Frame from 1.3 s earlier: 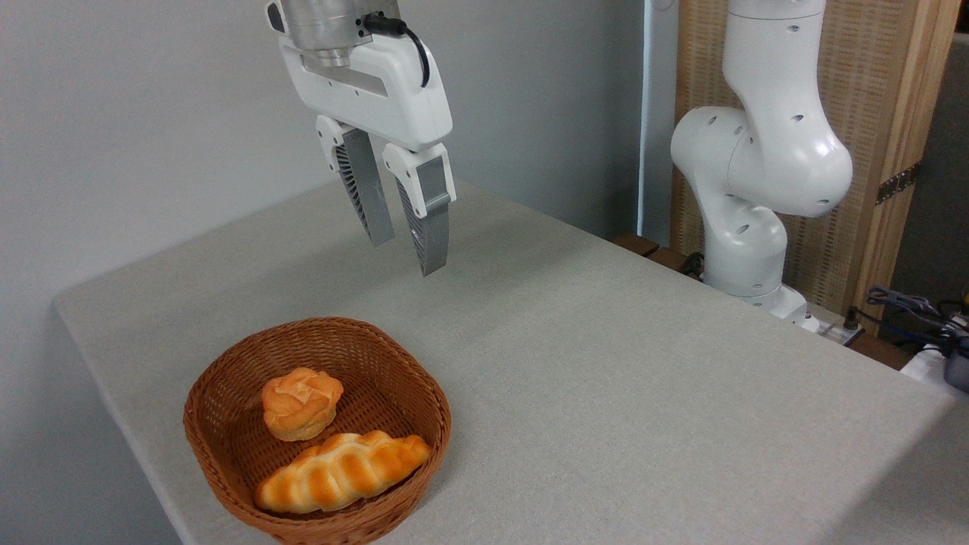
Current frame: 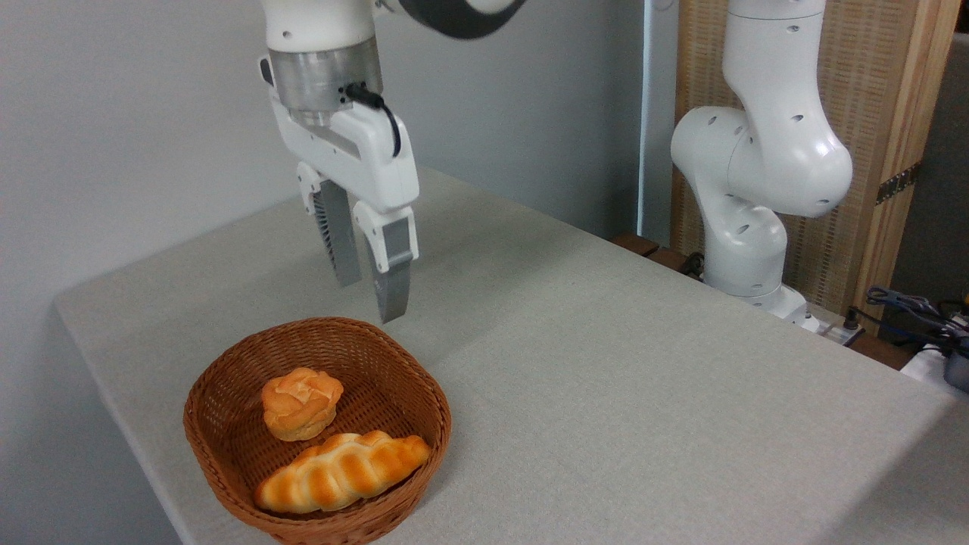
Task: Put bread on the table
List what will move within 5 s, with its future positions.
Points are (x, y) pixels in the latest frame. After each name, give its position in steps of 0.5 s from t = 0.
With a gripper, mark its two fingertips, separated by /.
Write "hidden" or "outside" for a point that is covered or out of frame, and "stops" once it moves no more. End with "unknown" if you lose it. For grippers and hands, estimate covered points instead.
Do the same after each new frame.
round knotted bread roll: (301, 403) (301, 403) (289, 398) (286, 396) (282, 395) (300, 365) (376, 314) (451, 291) (450, 278) (485, 313) (494, 322)
robot gripper: (350, 283)/(394, 318) (298, 339)/(345, 381) (280, 383)/(322, 428) (280, 382)/(317, 421) (279, 381)/(311, 414) (297, 351)/(327, 380) (373, 300)/(404, 326) (450, 282)/(477, 306) (451, 269)/(476, 296) (454, 258)/(483, 294) (414, 253)/(449, 290)

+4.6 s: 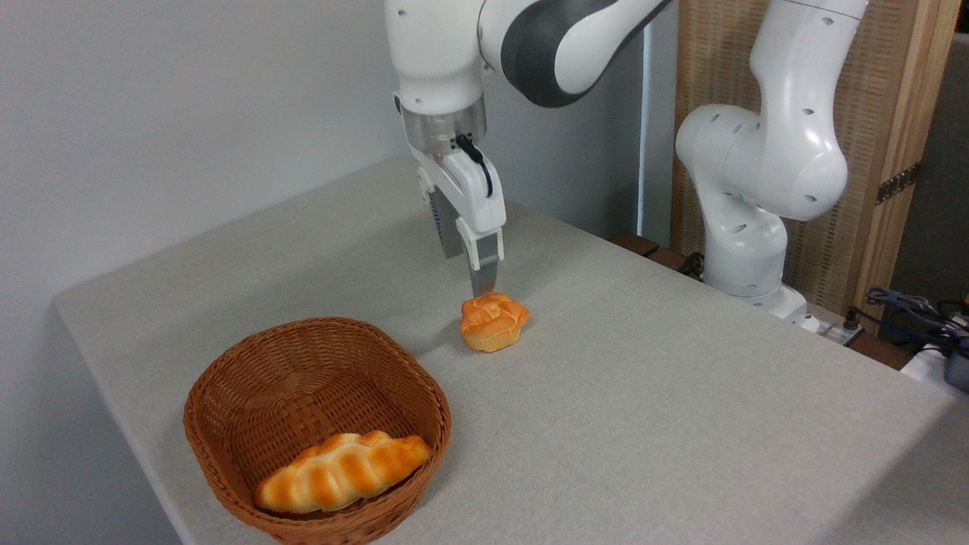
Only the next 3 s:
robot gripper: (454, 256)/(484, 294) (403, 252)/(440, 289) (352, 249)/(396, 284) (351, 242)/(397, 276) (354, 232)/(400, 264) (353, 227)/(399, 258) (351, 224)/(398, 256)

